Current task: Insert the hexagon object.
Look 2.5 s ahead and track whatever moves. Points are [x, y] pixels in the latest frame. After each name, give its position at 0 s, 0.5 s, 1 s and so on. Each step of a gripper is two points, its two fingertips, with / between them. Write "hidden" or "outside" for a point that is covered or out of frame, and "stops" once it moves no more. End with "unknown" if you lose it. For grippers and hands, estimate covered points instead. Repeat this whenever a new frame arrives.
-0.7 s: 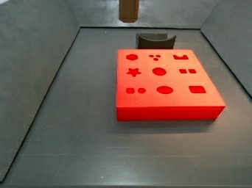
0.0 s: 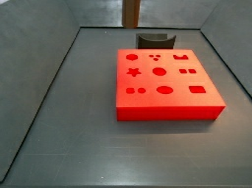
brown hexagonal peg: [131, 5] [140, 20] [138, 29] [135, 36] [133, 41] [132, 45]
robot gripper: outside [134, 11]/[148, 16] [131, 22]/[145, 26] [129, 30]/[143, 33] [126, 34]/[140, 38] [124, 38]/[138, 42]

